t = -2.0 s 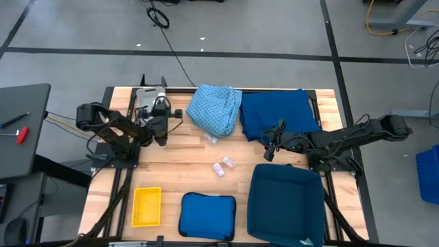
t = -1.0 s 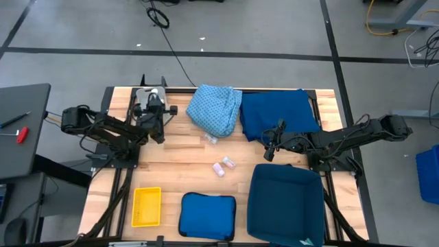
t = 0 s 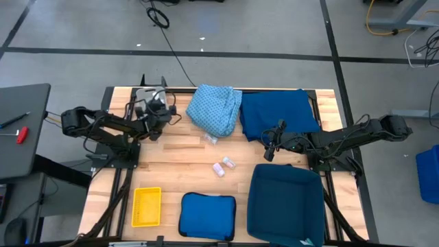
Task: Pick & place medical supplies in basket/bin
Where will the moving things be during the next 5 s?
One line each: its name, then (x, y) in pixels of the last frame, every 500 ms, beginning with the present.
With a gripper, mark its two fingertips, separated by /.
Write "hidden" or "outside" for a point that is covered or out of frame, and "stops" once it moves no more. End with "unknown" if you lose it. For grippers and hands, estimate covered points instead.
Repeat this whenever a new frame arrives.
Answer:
grey plastic basket: (152, 104) (152, 104) (152, 104) (152, 104) (151, 104) (149, 108) (148, 112) (151, 119) (166, 127) (172, 129) (171, 128)
robot's left gripper: (155, 98)/(159, 98) (157, 97)/(163, 97) (158, 95)/(166, 96) (167, 103)/(175, 108) (161, 106)/(165, 109) (163, 114)/(163, 114) (165, 120)/(165, 120) (169, 126)/(169, 126) (191, 128)/(191, 128) (207, 129)/(207, 130) (206, 131)/(206, 134)
robot's right gripper: (256, 140)/(259, 132) (256, 140)/(259, 132) (256, 140)/(259, 132) (256, 141)/(259, 133) (256, 141)/(259, 133) (256, 142)/(259, 133) (256, 142)/(259, 133) (256, 142)/(259, 133) (256, 142)/(259, 133) (253, 141)/(256, 133) (246, 145)/(248, 137)

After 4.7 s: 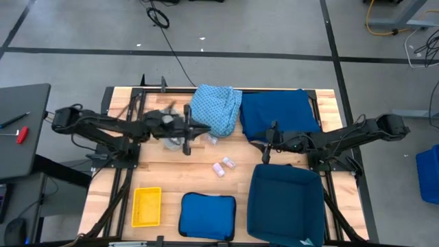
small pink-white bottle: (228, 163) (228, 163) (228, 163) (228, 163) (228, 163) (228, 162) (226, 161) (218, 155) (204, 146) (201, 145) (198, 143)
robot's left gripper: (210, 127)/(210, 129) (203, 134)/(203, 136) (194, 140)/(194, 142) (190, 135)/(191, 137) (190, 136)/(191, 138) (190, 135)/(190, 137) (190, 135)/(191, 137) (191, 138)/(191, 140) (191, 139)/(191, 145) (192, 138)/(191, 151) (202, 138)/(201, 152)
robot's right gripper: (249, 143)/(251, 134) (244, 147)/(246, 138) (234, 154)/(235, 145) (229, 164)/(230, 155) (229, 166)/(230, 158) (229, 168)/(230, 160) (228, 166)/(229, 160) (219, 158)/(220, 152) (205, 150)/(206, 144) (201, 147)/(201, 141) (200, 147)/(201, 141)

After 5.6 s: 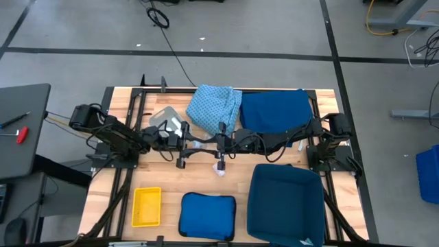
small pink-white bottle: (199, 144) (199, 148) (196, 158) (170, 181) (155, 193) (153, 198) (156, 199) (159, 199) stops
yellow plastic basket: (146, 207) (146, 207) (146, 207) (146, 207) (146, 207) (147, 205) (153, 202) (159, 202) (161, 204) stops
robot's left gripper: (204, 142)/(204, 149) (205, 145)/(204, 152) (203, 158)/(201, 164) (176, 185)/(169, 189) (159, 198)/(151, 200) (158, 206)/(151, 209) (160, 205)/(154, 208) (166, 202)/(155, 210) (168, 203)/(157, 210) (188, 169)/(184, 180) (191, 149)/(190, 161)
robot's right gripper: (200, 148)/(201, 142) (202, 154)/(203, 142) (210, 163)/(210, 153) (211, 167)/(210, 157) (214, 169)/(214, 159) (216, 169)/(215, 159) (216, 169)/(215, 159) (216, 169)/(215, 159) (215, 168)/(214, 158) (218, 167)/(218, 158) (219, 172)/(221, 163)

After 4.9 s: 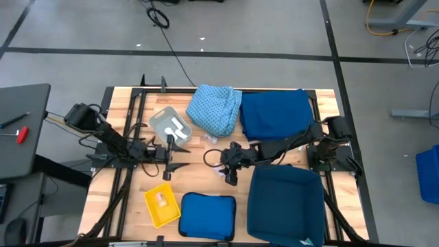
robot's right gripper: (219, 171)/(221, 162) (214, 157)/(216, 147) (212, 148)/(213, 139) (214, 141)/(215, 133) (214, 139)/(215, 131) (213, 142)/(214, 137) (213, 153)/(213, 147) (208, 151)/(209, 147) (209, 151)/(209, 149) (217, 153)/(217, 147) (226, 155)/(225, 146)

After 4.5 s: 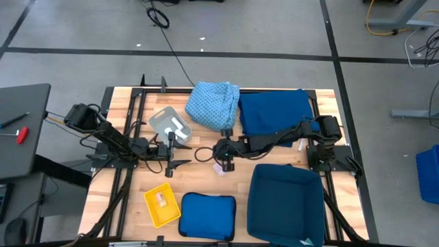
robot's left gripper: (192, 149)/(191, 160) (192, 150)/(192, 161) (192, 150)/(192, 161) (192, 150)/(192, 161) (192, 150)/(192, 161) (192, 150)/(192, 161) (192, 150)/(192, 161) (192, 150)/(192, 161) (192, 150)/(191, 161) (194, 149)/(193, 162) (201, 145)/(202, 158)
robot's right gripper: (217, 153)/(217, 147) (226, 155)/(225, 146) (228, 154)/(226, 144) (230, 154)/(228, 145) (230, 153)/(230, 143) (226, 153)/(226, 144) (226, 153)/(224, 144) (225, 152)/(224, 146) (210, 152)/(210, 145) (200, 152)/(200, 145) (203, 153)/(203, 146)

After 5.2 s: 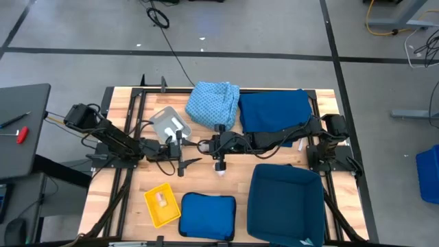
small clear bottle: (206, 148) (206, 145) (206, 147) (206, 149) (206, 151) (205, 151) (205, 150) (205, 150) (205, 150) (205, 152) (204, 156)
robot's left gripper: (201, 143)/(202, 156) (201, 139)/(204, 151) (198, 133)/(202, 145) (200, 137)/(203, 149) (200, 143)/(201, 156) (202, 143)/(203, 156) (204, 144)/(205, 155) (204, 146)/(205, 153) (204, 145)/(205, 153) (204, 147)/(204, 154) (201, 150)/(202, 157)

